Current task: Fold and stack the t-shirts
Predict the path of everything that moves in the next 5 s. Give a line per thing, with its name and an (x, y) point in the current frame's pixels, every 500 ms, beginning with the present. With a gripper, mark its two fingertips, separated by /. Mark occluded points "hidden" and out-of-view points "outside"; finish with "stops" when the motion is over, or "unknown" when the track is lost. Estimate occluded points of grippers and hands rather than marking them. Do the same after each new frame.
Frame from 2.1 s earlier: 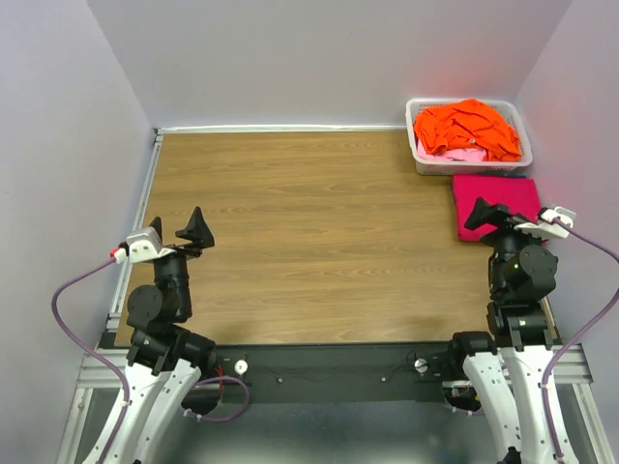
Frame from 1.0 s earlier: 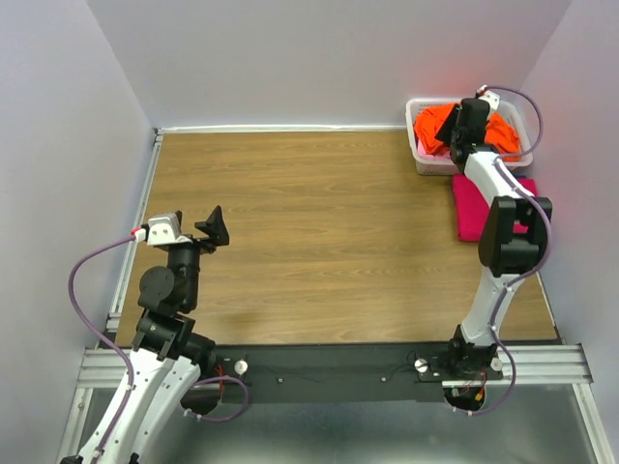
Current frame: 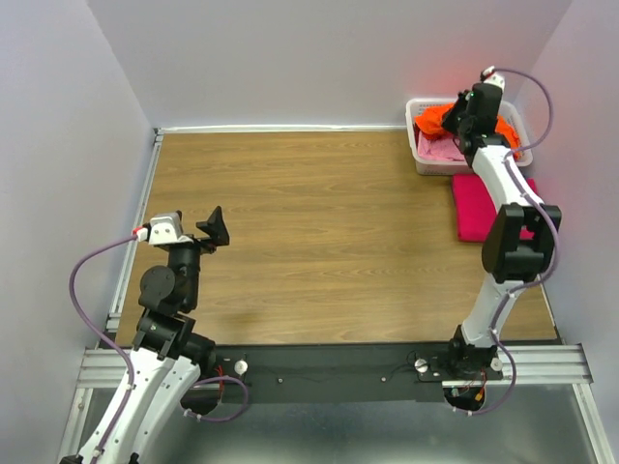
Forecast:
orange t-shirt: (466, 124) (395, 170) (247, 244) (247, 244) (251, 243) (282, 237) (295, 235) (295, 235) (295, 235) (295, 234) (296, 229)
robot's left gripper: (181, 210)/(217, 206) (174, 211)/(210, 207) (171, 214)/(207, 208) (210, 219)/(241, 213) (219, 235)/(247, 225) (209, 240)/(235, 225) (229, 256)/(254, 244) (221, 263)/(240, 244) (223, 271)/(229, 255) (225, 267)/(228, 257) (207, 233)/(207, 233)
robot's right gripper: (443, 117)/(443, 117) (299, 131)/(299, 131) (284, 182)/(299, 179) (316, 230)/(335, 225) (323, 243)/(335, 239) (373, 228)/(373, 228) (376, 231)/(376, 231) (375, 232)/(375, 232) (375, 233)/(375, 233) (376, 233)/(376, 233) (383, 221)/(383, 221)

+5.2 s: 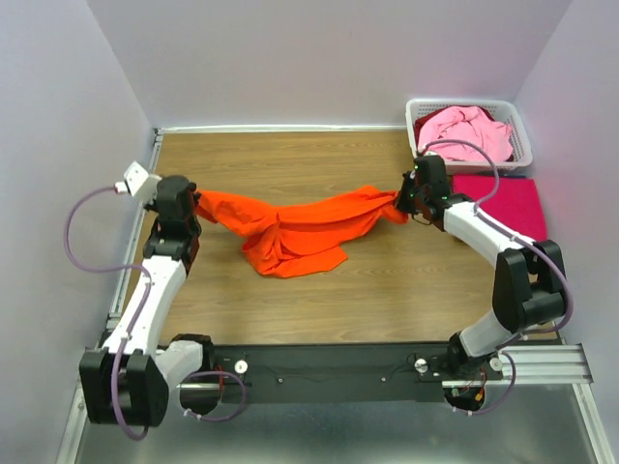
orange t-shirt: (297, 227) (292, 191) (258, 158) (273, 192) (299, 218) (315, 225) (332, 231) (311, 216) (301, 209) stops
robot's left gripper: (178, 187)/(178, 187) (167, 133)/(167, 133) (97, 97)/(97, 97) (122, 70)/(122, 70) (191, 121)/(214, 118) (268, 192)/(278, 192) (286, 242)/(294, 242) (250, 216)/(257, 216) (219, 184)/(237, 182) (254, 260)/(260, 259) (239, 257)/(244, 256)
robot's right gripper: (396, 202)/(396, 202) (405, 167)/(405, 167) (451, 126)/(451, 126) (433, 141)/(433, 141) (395, 186)/(417, 189) (357, 232)/(369, 230) (339, 278)/(347, 275) (346, 274)/(357, 271) (351, 264)/(363, 261) (325, 266)/(328, 265) (312, 282)/(315, 281)

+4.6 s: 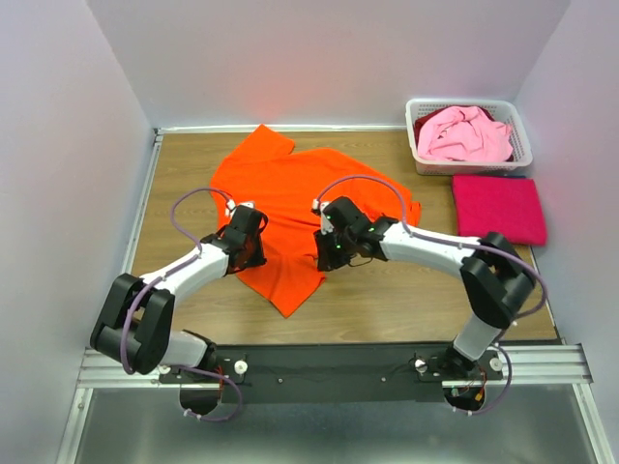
orange t-shirt: (301, 209) (297, 207) (289, 202) (288, 202) stops
robot's left gripper: (255, 260)/(261, 259) (239, 254)/(244, 253) (215, 241)/(224, 238) (190, 209)/(212, 202) (199, 210)/(222, 205) (200, 209)/(223, 204) (203, 210)/(225, 205) (206, 211)/(228, 207) (208, 212)/(230, 208) stops
robot's right gripper: (319, 268)/(322, 266) (312, 283)/(314, 282) (301, 294)/(305, 292) (375, 221)/(387, 222) (392, 230)/(403, 233) (391, 234)/(391, 234) (390, 155)/(390, 155) (394, 175)/(401, 177) (384, 190)/(388, 191) stops

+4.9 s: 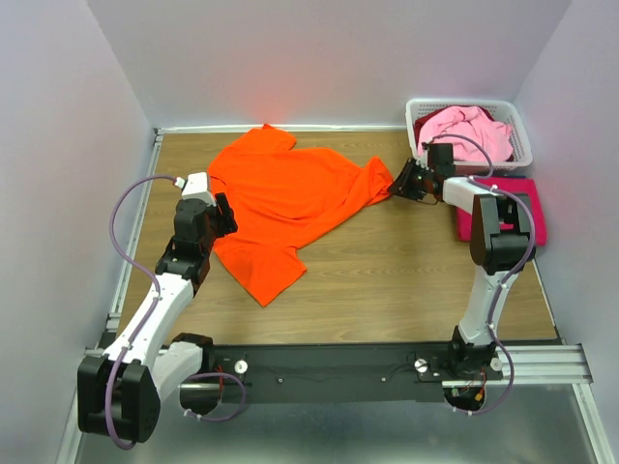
robot's left gripper: (211, 213)/(232, 210) (263, 225)/(281, 227) (331, 218)/(344, 226) (333, 218)/(343, 227) (327, 227)/(327, 227) (307, 235)/(307, 235) (314, 247)/(315, 248) (298, 224)/(320, 235) (238, 227)/(262, 226) (230, 225)/(254, 222) (228, 222)/(253, 219)
robot's right gripper: (389, 190)/(394, 193) (385, 193)/(390, 195) (385, 193)/(390, 195) (386, 193)/(390, 195) (391, 195)/(391, 195) (405, 186)/(405, 186) (404, 184)/(415, 187) (372, 218)/(385, 221) (375, 227)/(385, 228) stops

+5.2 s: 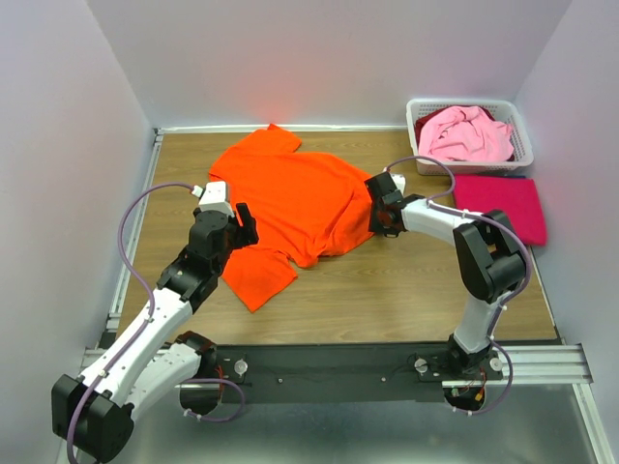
robot's left gripper: (228, 222)/(253, 219) (228, 222)/(253, 220) (228, 222)/(253, 219) (228, 222)/(252, 220) (228, 223)/(253, 220) (228, 241)/(243, 235) (224, 255)/(238, 249) (223, 276)/(238, 266) (232, 289)/(243, 281) (236, 289)/(240, 285) (234, 279)/(234, 279)
robot's right gripper: (375, 229)/(383, 230) (374, 224)/(383, 226) (375, 227)/(385, 228) (380, 230)/(389, 231) (385, 231)/(385, 231) (409, 217)/(409, 217) (414, 222)/(414, 222) (411, 227)/(411, 227) stops

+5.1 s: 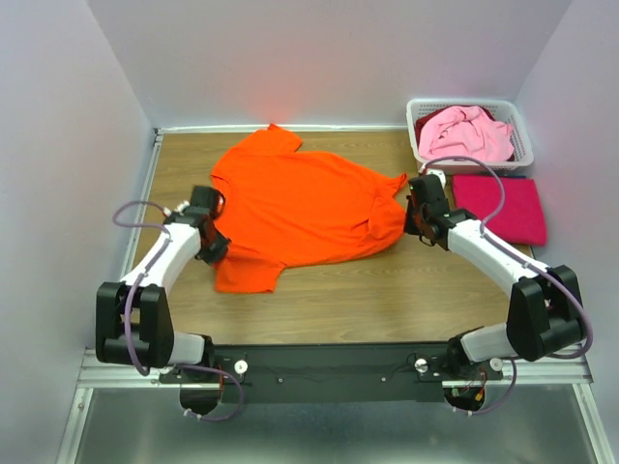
orange t-shirt: (295, 209) (300, 157) (251, 116) (287, 223) (307, 252) (306, 207) (305, 145) (290, 185) (295, 227) (314, 248) (313, 246)
robot's left gripper: (220, 255)/(220, 255) (159, 108)/(159, 108) (55, 72)/(55, 72) (102, 100)/(102, 100) (204, 182)/(204, 182) (205, 157)/(205, 157) (124, 91)/(124, 91) (53, 120)/(53, 120) (188, 138)/(188, 138) (226, 165)/(226, 165) (229, 157)/(229, 157)
robot's right gripper: (412, 224)/(412, 224) (420, 136)/(420, 136) (499, 89)/(499, 89) (482, 137)/(482, 137) (424, 204)/(424, 204) (424, 182)/(424, 182) (479, 124)/(479, 124) (496, 149)/(496, 149) (447, 180)/(447, 180) (430, 203)/(430, 203) (435, 188)/(435, 188)

